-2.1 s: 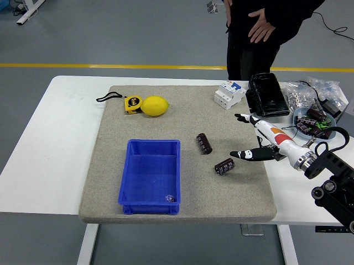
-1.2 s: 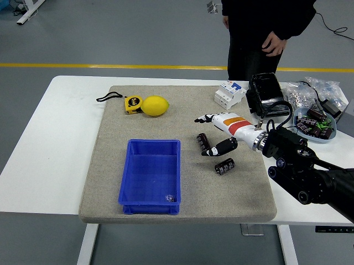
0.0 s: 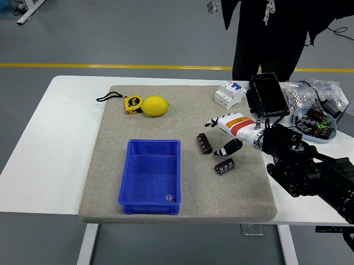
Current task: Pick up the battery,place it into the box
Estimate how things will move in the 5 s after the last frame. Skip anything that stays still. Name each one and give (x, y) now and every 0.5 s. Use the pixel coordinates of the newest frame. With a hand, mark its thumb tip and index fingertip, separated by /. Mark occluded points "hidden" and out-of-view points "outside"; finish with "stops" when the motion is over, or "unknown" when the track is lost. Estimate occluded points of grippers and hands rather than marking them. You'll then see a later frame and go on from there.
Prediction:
dark cylindrical battery: (204, 144) (204, 144) (204, 144) (204, 144) (204, 144) (206, 147) (209, 151) stops
white and black robot hand: (214, 154)/(205, 125) (213, 152)/(204, 125) (216, 153)/(206, 128) (213, 153)/(202, 129) (208, 151)/(197, 127) (195, 152)/(183, 126) (187, 156)/(173, 130) (194, 164)/(181, 138) (204, 166)/(191, 140) (208, 163)/(196, 138) (211, 161)/(200, 137)
human hand on the left: outside (234, 21)/(232, 26) (233, 34)/(235, 45) (244, 42)/(242, 45) (212, 60)/(213, 73) (177, 92)/(184, 113) (193, 78)/(202, 89) (225, 47)/(229, 51) (238, 51)/(237, 54) (233, 52)/(231, 54) (218, 49)/(218, 54)
human hand on the right: outside (315, 39)/(314, 43) (270, 52)/(269, 62) (253, 40)/(247, 48) (256, 49)/(258, 56) (261, 65)/(264, 68) (256, 65)/(260, 68) (263, 62)/(267, 66) (261, 58)/(263, 63) (251, 56)/(250, 60) (247, 57)/(246, 61)

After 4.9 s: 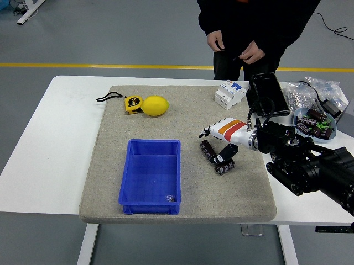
dark cylindrical battery: (209, 151) (209, 151) (209, 151) (208, 150) (209, 145) (202, 130) (161, 130) (147, 155) (144, 177) (152, 171) (152, 172)
white and black robot hand: (211, 161)/(199, 137) (213, 160)/(203, 139) (213, 160)/(203, 139) (212, 161)/(202, 139) (212, 155)/(204, 134) (206, 141)/(197, 118) (166, 142)/(155, 116) (153, 166)/(139, 142) (153, 172)/(134, 130) (187, 150)/(176, 109) (227, 140)/(231, 109)
human hand on the left: (223, 48)/(222, 51) (195, 54)/(201, 67) (187, 72)/(193, 79) (188, 80)/(183, 78) (188, 81)/(182, 78) (188, 81)/(181, 78) (189, 81)/(182, 78) (188, 81)/(181, 78) (188, 81)/(182, 78) (193, 79)/(187, 80) (202, 77)/(189, 84)
human hand on the right: (242, 54)/(240, 57) (267, 70)/(271, 75) (287, 78)/(293, 82) (310, 76)/(318, 81) (330, 81)/(340, 89) (324, 79)/(335, 87) (324, 79)/(335, 87) (322, 79)/(334, 87) (322, 79)/(334, 87) (324, 78)/(336, 83) (320, 84)/(339, 93)

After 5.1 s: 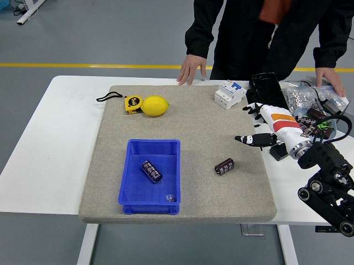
dark cylindrical battery: (152, 172) (144, 177) (150, 173) (149, 174) (148, 174) (147, 174) (149, 173) (150, 173) (147, 175) stops
dark cylindrical battery: (225, 166) (225, 166) (225, 166) (225, 166) (225, 166) (225, 166) (225, 166) (225, 163) (211, 149) (167, 132) (152, 141)
white and black robot hand: (235, 138)/(242, 109) (229, 151)/(246, 126) (228, 166)/(240, 139) (219, 170)/(233, 143) (213, 173)/(227, 147) (212, 173)/(226, 149) (213, 171)/(226, 150) (213, 167)/(225, 150) (199, 154)/(210, 138) (155, 141)/(164, 120) (143, 153)/(150, 120)

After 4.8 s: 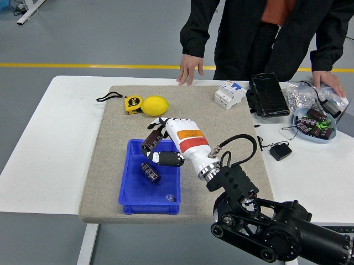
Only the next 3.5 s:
dark cylindrical battery: (150, 173) (138, 182) (158, 179) (143, 183) (158, 180) (157, 167) (160, 157) (206, 160)
dark cylindrical battery: (152, 141) hidden (171, 168) (171, 168) (171, 168) (169, 168) (173, 157) (216, 162)
white and black robot hand: (142, 151)/(148, 128) (145, 156)/(153, 109) (201, 96)/(226, 51) (274, 87)/(310, 63) (287, 99)/(319, 84) (290, 100)/(319, 86) (322, 94)/(311, 90) (331, 96)/(306, 97)
human hand on the left: (202, 75)/(189, 85) (202, 76)/(190, 85) (180, 66)/(170, 75) (170, 161)/(158, 171) (171, 184)/(159, 197) (171, 179)/(159, 181) (176, 165)/(162, 169) (227, 163)/(213, 173)
human hand on the right: (318, 88)/(340, 97) (318, 88)/(341, 97) (318, 87)/(341, 96) (295, 64)/(306, 65) (259, 51)/(264, 53) (258, 51)/(262, 55) stops

